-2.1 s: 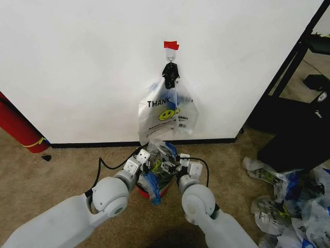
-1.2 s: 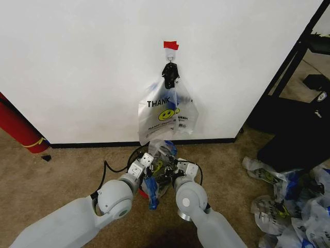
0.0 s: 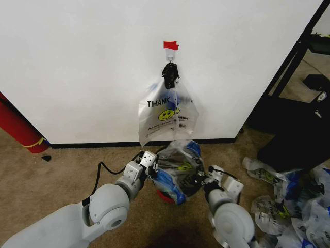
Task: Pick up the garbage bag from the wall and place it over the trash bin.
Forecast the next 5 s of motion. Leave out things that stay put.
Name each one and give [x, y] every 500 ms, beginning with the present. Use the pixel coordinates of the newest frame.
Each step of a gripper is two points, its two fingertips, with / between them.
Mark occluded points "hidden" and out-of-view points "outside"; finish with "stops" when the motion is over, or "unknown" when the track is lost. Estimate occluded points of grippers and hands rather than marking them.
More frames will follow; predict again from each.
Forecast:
translucent plastic bag with blue handles: [178, 171] [188, 169] [185, 171] [185, 169] [188, 170] [191, 170] [191, 169] [191, 168] [191, 167] [193, 168] [198, 171]
red trash bin with black rim: [175, 174] [190, 176] [189, 176] [191, 173] [195, 173] [198, 172] [197, 172] [197, 171] stops
robot's left gripper: [158, 156]/[158, 156] [157, 147]/[157, 147] [146, 156]/[146, 156] [145, 168]/[145, 168] [141, 163]/[150, 165] [155, 169]/[176, 177] [159, 166]/[177, 176] [167, 171]/[174, 174] [170, 178]/[170, 178] [173, 202]/[173, 202] [181, 211]/[181, 211]
robot's right gripper: [196, 168]/[196, 168] [214, 171]/[214, 171] [212, 174]/[211, 174] [213, 169]/[213, 169] [217, 171]/[217, 171] [220, 171]/[220, 171] [218, 170]/[218, 170] [218, 170]/[218, 170] [218, 172]/[218, 171] [223, 169]/[223, 168] [224, 168]/[224, 168]

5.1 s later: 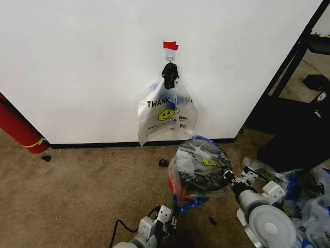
translucent plastic bag with blue handles: [199, 172] [199, 173] [203, 171] [199, 172] [194, 173] [191, 174] [188, 175] [185, 175] [183, 174] [186, 169] [192, 165]
red trash bin with black rim: [199, 170] [201, 169] [203, 166] [198, 169] [194, 171] [191, 174] [188, 176] [186, 177] [183, 175] [186, 169] [192, 165]
robot's left gripper: [179, 211]/[179, 211] [165, 203]/[177, 210] [156, 169]/[177, 178] [164, 146]/[184, 150] [162, 148]/[178, 148] [167, 147]/[174, 147] [168, 144]/[169, 144] [161, 137]/[161, 137] [160, 141]/[161, 141] [144, 138]/[155, 138] [156, 146]/[171, 149]
robot's right gripper: [224, 168]/[224, 168] [223, 167]/[223, 166] [225, 160]/[225, 160] [217, 153]/[217, 153] [212, 154]/[212, 154] [211, 154]/[211, 154] [210, 155]/[210, 155] [204, 158]/[204, 158] [202, 159]/[201, 159] [203, 156]/[203, 156] [214, 155]/[214, 155]

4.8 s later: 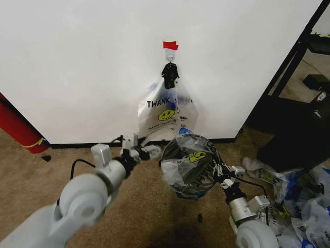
translucent plastic bag with blue handles: [190, 165] [194, 164] [186, 165] [186, 165] [184, 167] [183, 167] [182, 167] [180, 167] [180, 167] [187, 164] [196, 159]
red trash bin with black rim: [190, 165] [194, 164] [186, 165] [186, 166] [184, 167] [183, 167] [183, 166] [182, 166] [183, 166] [190, 162] [198, 157]
robot's left gripper: [143, 137]/[161, 139] [165, 160]/[173, 162] [170, 159]/[170, 159] [174, 163]/[174, 163] [178, 164]/[178, 164] [184, 163]/[184, 163] [187, 164]/[188, 164] [186, 163]/[186, 163] [187, 164]/[187, 164] [189, 163]/[189, 163] [198, 146]/[198, 146]
robot's right gripper: [213, 154]/[213, 154] [216, 155]/[216, 155] [209, 156]/[209, 156] [208, 156]/[208, 156] [205, 157]/[205, 157] [205, 157]/[204, 157] [206, 156]/[205, 156] [205, 156]/[205, 156] [205, 156]/[205, 156] [212, 153]/[212, 153] [223, 151]/[223, 151]

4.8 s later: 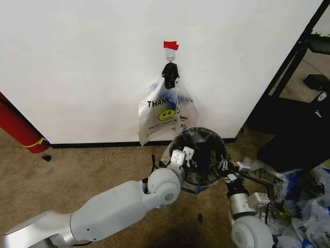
translucent plastic bag with blue handles: [196, 159] [196, 159] [195, 160] [195, 160] [194, 161] [193, 162] [195, 164] [198, 167] [199, 171] [187, 177] [175, 183]
red trash bin with black rim: [199, 157] [198, 157] [198, 158] [197, 158] [196, 159] [195, 160] [197, 162] [200, 164] [200, 167] [188, 173] [176, 179]
robot's left gripper: [194, 158]/[194, 158] [199, 142]/[199, 142] [198, 140]/[198, 140] [196, 141]/[196, 141] [196, 143]/[196, 143] [196, 145]/[196, 145] [198, 150]/[198, 150] [210, 147]/[219, 151] [167, 135]/[187, 141] [100, 146]/[124, 143] [88, 156]/[112, 149]
robot's right gripper: [222, 150]/[222, 150] [222, 151]/[222, 151] [222, 150]/[222, 150] [220, 151]/[220, 151] [219, 151]/[219, 151] [216, 152]/[216, 152] [221, 151]/[221, 151] [221, 154]/[221, 154] [225, 165]/[224, 165] [203, 171]/[203, 171] [195, 174]/[194, 174]

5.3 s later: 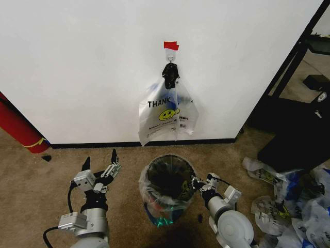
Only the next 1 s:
robot's right gripper: [193, 175]/[191, 173] [200, 174]/[189, 170] [216, 159]/[197, 158]

